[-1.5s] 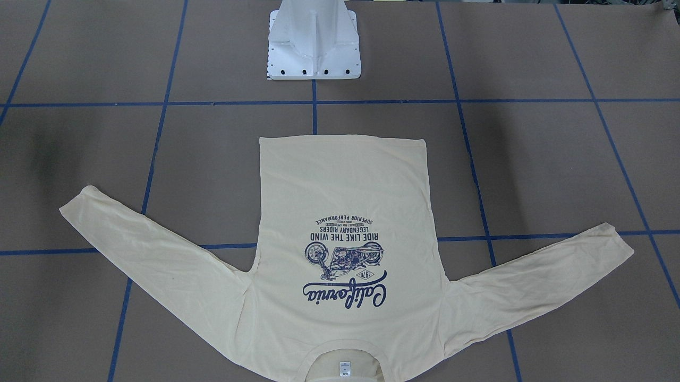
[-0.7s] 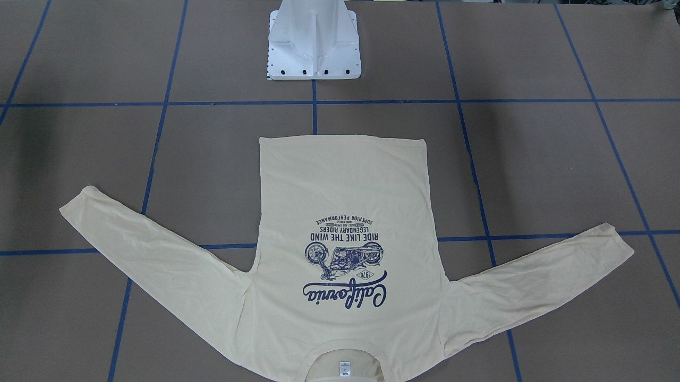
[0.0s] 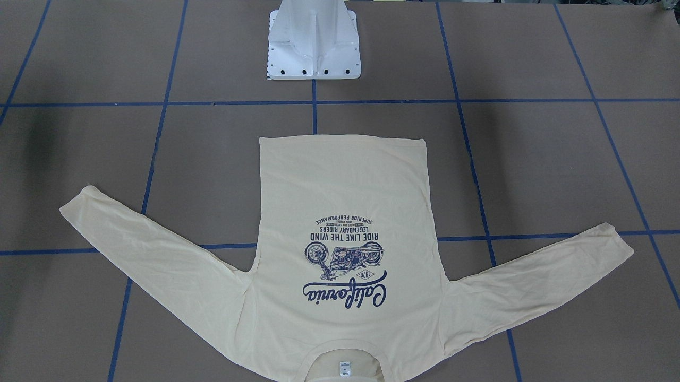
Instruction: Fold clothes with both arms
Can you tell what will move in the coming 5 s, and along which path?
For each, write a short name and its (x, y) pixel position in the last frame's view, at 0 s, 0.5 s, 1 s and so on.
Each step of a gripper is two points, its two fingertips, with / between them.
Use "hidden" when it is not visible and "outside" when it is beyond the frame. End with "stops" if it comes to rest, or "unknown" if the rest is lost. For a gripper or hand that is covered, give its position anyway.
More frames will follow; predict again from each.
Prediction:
cream long-sleeved shirt: (342, 270) (342, 270) (342, 270) (342, 270) (342, 270) (344, 270) (349, 271) (356, 271) (364, 271) stops
robot's right gripper: outside (51, 200)/(15, 200) (80, 207)/(47, 205) (79, 209)/(49, 206) (74, 209)/(58, 207) (60, 205)/(60, 205) (95, 230)/(95, 230) (242, 273)/(241, 273) (378, 262)/(378, 262) (437, 257)/(436, 256) (476, 258)/(452, 256)

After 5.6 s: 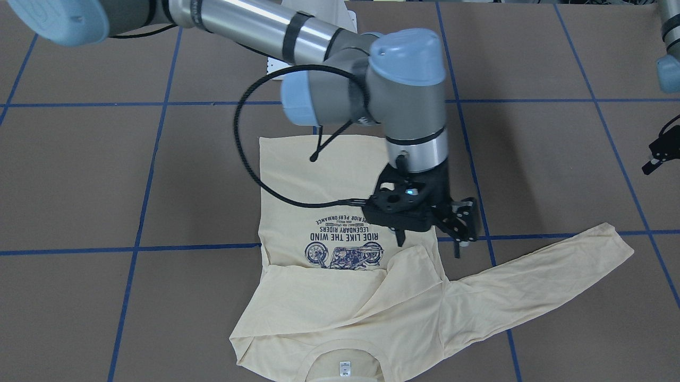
cream long-sleeved shirt: (370, 271) (370, 271) (370, 271) (370, 271) (370, 271) (368, 270) (361, 269) (355, 267) (349, 266) stops
robot's left gripper: outside/(647, 173) (675, 247)/(642, 237) (655, 253)/(638, 248) (640, 251)/(628, 248) (635, 251)/(624, 248) (626, 253)/(626, 253) (588, 248)/(588, 248) (432, 225)/(431, 225) (306, 217)/(306, 217) (260, 223)/(259, 223) (268, 228)/(245, 228)
robot's right gripper: (459, 256)/(406, 246) (312, 227)/(270, 220) (237, 204)/(200, 200) (227, 204)/(190, 199) (228, 203)/(191, 199) (228, 202)/(190, 198) (194, 188)/(157, 185) (164, 186)/(127, 183) (154, 190)/(118, 185) (154, 191)/(118, 186) (164, 188)/(128, 182)

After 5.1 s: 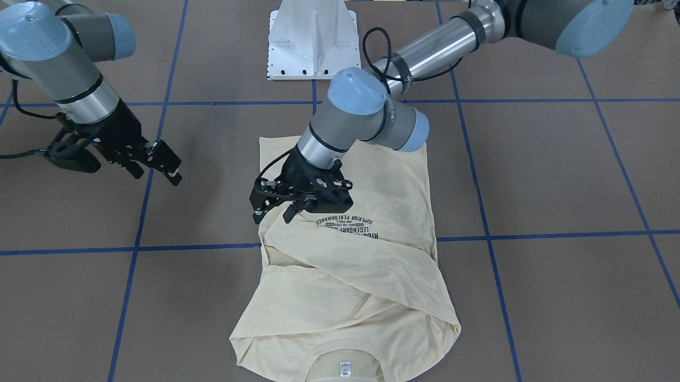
robot's left gripper: (286, 222)/(258, 222) (349, 211)/(324, 207) (360, 211)/(336, 206) (361, 211)/(337, 207) stops
robot's right gripper: (180, 182)/(146, 176) (256, 145)/(228, 138) (278, 141)/(253, 132) (276, 145)/(253, 136) (275, 146)/(255, 138) (272, 145)/(265, 142) (268, 143)/(268, 143) (271, 144)/(264, 142) (276, 145)/(255, 137) (275, 147)/(256, 139) (269, 146)/(264, 144)

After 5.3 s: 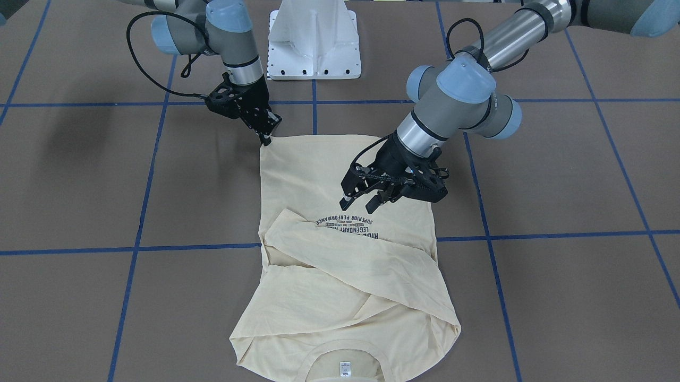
cream long-sleeved shirt: (346, 266) (346, 265) (346, 265) (346, 265) (346, 265) (346, 265) (347, 265) (347, 265) (345, 257) (339, 240) (334, 223)
robot's left gripper: (368, 212)/(344, 209) (403, 207)/(381, 208) (434, 171)/(413, 173) (430, 155)/(411, 158) (422, 148)/(406, 151) (424, 144)/(408, 148) (424, 144)/(409, 147) (420, 144)/(414, 146) (414, 131)/(414, 131) (401, 104)/(401, 104) (388, 80)/(388, 80)
robot's right gripper: (267, 144)/(266, 144) (264, 138)/(263, 138) (263, 136)/(262, 136) (264, 135)/(263, 135) (264, 135)/(264, 134) (265, 134)/(264, 134) (265, 134)/(264, 134) (267, 132)/(267, 132) (268, 131)/(267, 130) (257, 105)/(257, 105) (252, 81)/(251, 81)

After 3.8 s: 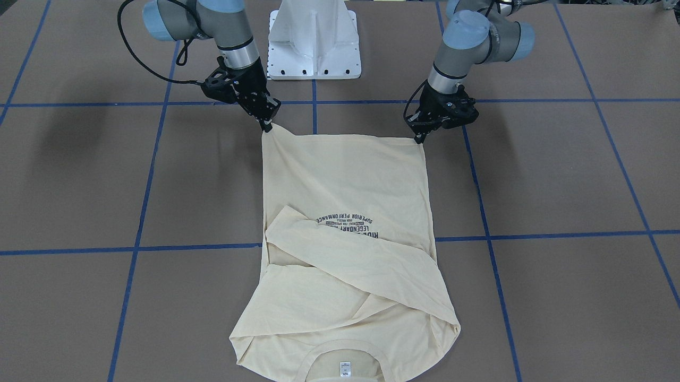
cream long-sleeved shirt: (347, 265) (342, 248) (336, 231) (331, 214) (331, 228) (332, 243) (333, 252) stops
robot's left gripper: (417, 143)/(417, 143) (409, 118)/(409, 118) (393, 91)/(393, 91) (386, 84)/(386, 84) (399, 154)/(399, 154) (425, 213)/(425, 213) (428, 250)/(428, 250) (433, 273)/(433, 274) (442, 282)/(441, 283) (443, 284)/(443, 284) (459, 291)/(450, 294)
robot's right gripper: (268, 131)/(268, 131) (264, 124)/(263, 124) (254, 87)/(253, 87) (252, 91)/(251, 91) (233, 163)/(232, 162) (230, 223)/(229, 222) (240, 265)/(239, 265) (241, 286)/(240, 286) (235, 294)/(234, 293) (242, 299)/(234, 296) (250, 314)/(219, 298)

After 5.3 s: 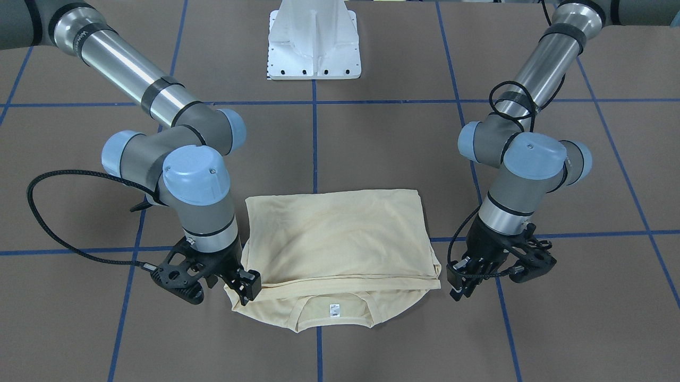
cream long-sleeved shirt: (334, 257) (334, 257) (334, 257) (333, 256) (331, 254) (329, 251) (314, 221) (293, 181) (289, 172) stops
robot's left gripper: (465, 295)/(455, 299) (462, 287)/(450, 290) (465, 276)/(452, 278) (474, 262)/(461, 263) (477, 261)/(464, 263) (477, 261)/(464, 262) (461, 247)/(448, 248) (432, 198)/(420, 199) (409, 163)/(395, 165) (393, 174)/(379, 177) (391, 176)/(378, 179)
robot's right gripper: (246, 302)/(215, 286) (254, 228)/(227, 217) (258, 202)/(238, 191) (260, 204)/(241, 192) (258, 208)/(246, 200) (251, 199)/(251, 199) (251, 124)/(251, 124) (264, 80)/(252, 77) (260, 111)/(235, 103) (234, 178)/(208, 164) (229, 196)/(201, 181)

